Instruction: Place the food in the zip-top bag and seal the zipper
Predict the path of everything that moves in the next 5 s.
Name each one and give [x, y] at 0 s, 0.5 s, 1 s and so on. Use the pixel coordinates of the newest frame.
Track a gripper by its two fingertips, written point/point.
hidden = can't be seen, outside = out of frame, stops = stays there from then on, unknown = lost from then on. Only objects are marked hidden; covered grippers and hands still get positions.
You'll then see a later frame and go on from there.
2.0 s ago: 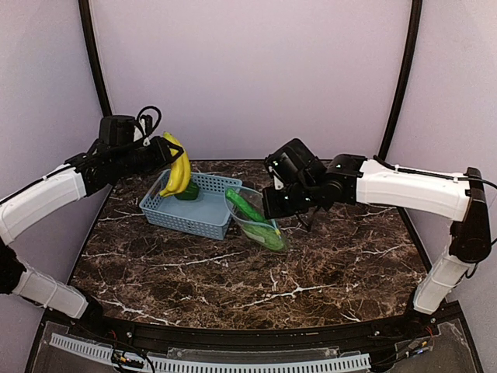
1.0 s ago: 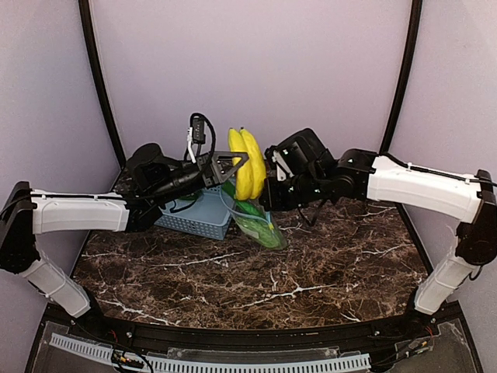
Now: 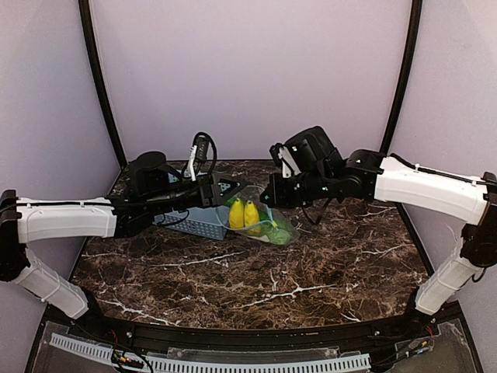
yellow banana bunch: [246, 216] [248, 223] [248, 225] [247, 231] [248, 247] [248, 248] [248, 248] [250, 247] [253, 247] stops
clear zip-top bag: [256, 218] [255, 218] [255, 220] [255, 228] [249, 237] [249, 238] [249, 238] [250, 238] [252, 240] stops
green cucumber: [251, 213] [244, 211] [244, 212] [244, 217] [242, 227] [241, 227] [241, 227] [241, 227] [241, 227] [243, 230] [244, 231]
light green vegetable: [276, 232] [272, 236] [273, 237] [271, 245] [262, 257] [262, 257] [262, 257] [262, 257] [262, 257] [262, 260] [263, 262]
robot's left gripper: [237, 185]/[245, 183] [213, 182]/[230, 176] [207, 222]/[222, 215] [221, 221]/[222, 221] stops
robot's right gripper: [262, 198]/[262, 198] [264, 200]/[264, 200] [262, 202]/[263, 202] [264, 210]/[264, 210] [272, 219]/[289, 216] [240, 228]/[250, 224] [231, 224]/[241, 220] [229, 222]/[240, 216] [230, 222]/[236, 219] [234, 226]/[239, 222] [238, 230]/[247, 226]

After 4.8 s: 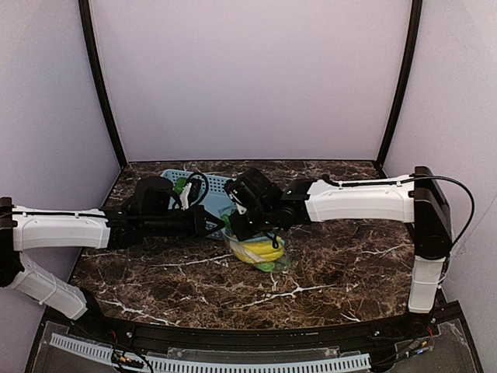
green bell pepper: [186, 190] [186, 190] [186, 190] [186, 190] [186, 190] [186, 190] [186, 190] [186, 190] [198, 192] [206, 196] [204, 197]
light green vegetable: [263, 262] [262, 261] [262, 260] [262, 260] [263, 260] [267, 258] [272, 255] [272, 255] hidden hidden hidden
robot's left gripper: [224, 225]/[224, 225] [219, 223]/[220, 223] [220, 224]/[220, 224] [220, 224]/[220, 224] [221, 223]/[222, 222] [199, 213]/[216, 207] [168, 187]/[188, 180] [175, 180]/[194, 175] [184, 189]/[202, 184] [204, 193]/[224, 193] [194, 184]/[216, 188]
robot's right gripper: [235, 227]/[242, 224] [236, 217]/[251, 211] [253, 225]/[268, 220] [251, 224]/[259, 221] [255, 221]/[256, 220] [262, 215]/[262, 215] [263, 217]/[263, 217] [260, 218]/[261, 218] [262, 217]/[262, 217] [264, 219]/[265, 218] [266, 219]/[267, 219]

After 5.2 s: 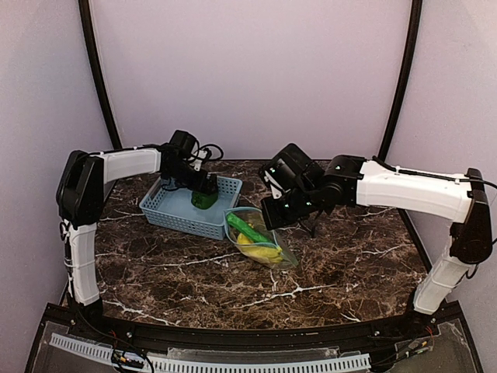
yellow banana bunch: [258, 249] [258, 249] [258, 249] [258, 249] [257, 249] [255, 249] [259, 252] [262, 253] [268, 251] [266, 252] [258, 256]
green bell pepper: [204, 197] [204, 197] [204, 196] [200, 190] [192, 179] [219, 216] [236, 226] [249, 235] [257, 240] [256, 244] [249, 247]
robot's left gripper: [196, 186]/[218, 191] [195, 193]/[215, 201] [196, 194]/[212, 200] [190, 187]/[206, 194] [178, 179]/[194, 184] [206, 214]/[224, 223] [221, 223]/[240, 232] [233, 232]/[252, 241] [245, 239]/[263, 249] [246, 236]/[262, 249] [232, 219]/[257, 234]
robot's right gripper: [266, 218]/[267, 218] [267, 218]/[267, 217] [266, 218]/[266, 218] [266, 218]/[266, 218] [266, 217]/[266, 217] [260, 216]/[260, 216] [263, 217]/[264, 217] [262, 219]/[263, 219] [259, 220]/[259, 220] [256, 224]/[257, 224] [257, 226]/[258, 226]

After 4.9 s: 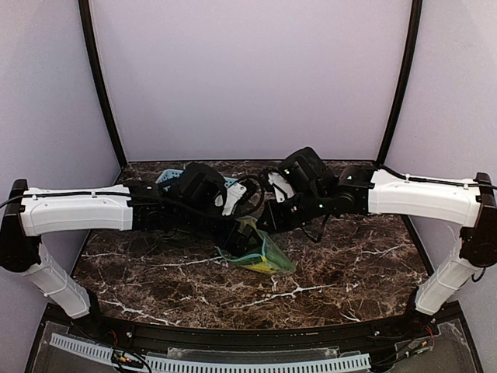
yellow banana bunch: [258, 257] [257, 253] [258, 252] [257, 253] [256, 256] [255, 259] [255, 261] [255, 261] [249, 259] [242, 257] [238, 256]
clear zip-top bag: [256, 249] [254, 245] [254, 245] [254, 245] [253, 246] [252, 247] [252, 248] [253, 247] [248, 244] [242, 240] [238, 238]
green bell pepper: [249, 246] [248, 247] [248, 248] [249, 249] [252, 251] [254, 254] [256, 256] [258, 256] [256, 251] [254, 247] [252, 244]
green cucumber: hidden [243, 239] [241, 239] [241, 239] [241, 239] [241, 240] [242, 239] [243, 234] [238, 233] [232, 231] [228, 230]
robot's left gripper: [238, 227]/[261, 244] [205, 219]/[231, 226] [201, 243]/[217, 241] [216, 247]/[227, 244] [232, 240]/[232, 240] [233, 243]/[233, 243] [232, 245]/[232, 245] [230, 245]/[230, 245] [225, 238]/[225, 238] [219, 229]/[219, 228] [218, 228]/[219, 228]
robot's right gripper: [257, 226]/[258, 226] [258, 225]/[258, 225] [257, 227]/[258, 227] [257, 227]/[258, 227] [259, 226]/[260, 226] [262, 235]/[277, 232] [242, 248]/[271, 238] [250, 258]/[280, 248] [247, 249]/[278, 238] [270, 262]/[291, 248] [270, 258]/[283, 248]

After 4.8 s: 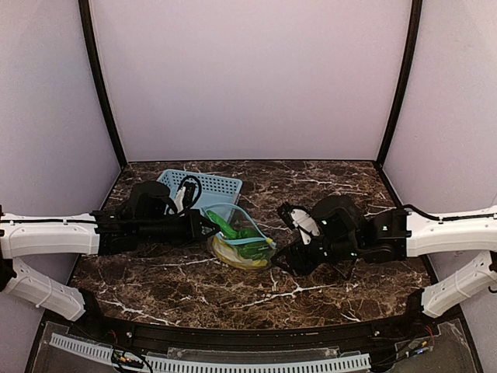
yellow banana bunch: [238, 256] [238, 256] [238, 256] [238, 257] [237, 258] [240, 271] [244, 286] [245, 289] stops
clear zip-top bag: [238, 238] [238, 238] [238, 238] [237, 238] [236, 239] [242, 252] [249, 269] [248, 273] [249, 274] [252, 275] [245, 277]
green bell pepper: [252, 244] [252, 244] [252, 244] [251, 244] [250, 245] [252, 257] [254, 272] [254, 276] stops
green cucumber: [228, 230] [228, 230] [228, 230] [227, 231] [226, 231] [232, 244] [240, 261] hidden hidden hidden [222, 263]
robot's left gripper: [218, 228]/[219, 228] [219, 228]/[219, 228] [219, 229]/[219, 229] [219, 229]/[219, 229] [217, 230]/[217, 230] [197, 217]/[211, 219] [242, 228]/[248, 250] [264, 246]/[265, 267] [273, 254]/[273, 266] [271, 259]/[271, 266] [272, 262]/[272, 264]
robot's right gripper: [272, 261]/[287, 250] [271, 255]/[278, 249] [270, 252]/[276, 247] [268, 248]/[274, 243] [269, 244]/[269, 244] [267, 256]/[267, 256] [267, 269]/[267, 268] stops

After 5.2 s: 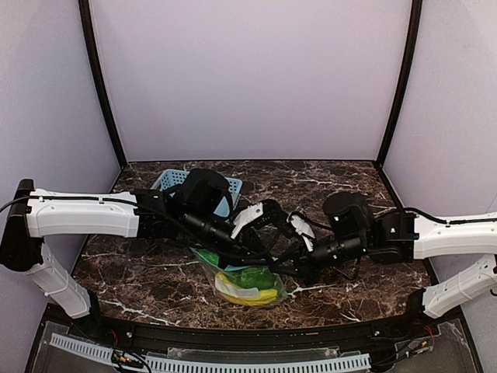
yellow banana bunch: [245, 293] [246, 289] [253, 289] [252, 286] [255, 283] [261, 279] [268, 275] [274, 273] [278, 271] [280, 273] [285, 270]
clear zip-top bag: [242, 277] [241, 274] [245, 274] [245, 271] [251, 268] [258, 265] [266, 262] [273, 259] [278, 258] [281, 259] [283, 254]
green bell pepper: [256, 277] [257, 272] [260, 269] [263, 264] [268, 261] [275, 258] [282, 254] [288, 252] [291, 250] [293, 251] [296, 245]
green cucumber: [222, 263] [221, 265] [224, 273] [224, 270] [230, 268] [239, 266] [249, 264] [258, 260] [264, 258] [266, 260] [268, 254]
robot's left gripper: [272, 261]/[272, 263] [271, 255]/[271, 257] [269, 250]/[269, 251] [263, 249]/[264, 250] [256, 250]/[257, 251] [253, 253]/[253, 254] [248, 253]/[248, 255] [245, 253]/[246, 254] [241, 252]/[242, 254] [241, 255]/[241, 256] [238, 248]/[241, 251]
robot's right gripper: [271, 267]/[271, 267] [273, 260]/[273, 259] [278, 254]/[278, 253] [284, 248]/[284, 248] [292, 243]/[292, 243] [300, 241]/[300, 241] [307, 238]/[308, 238] [314, 236]/[314, 236] [320, 234]/[320, 234] [319, 236]/[319, 236] [316, 233]/[319, 233]

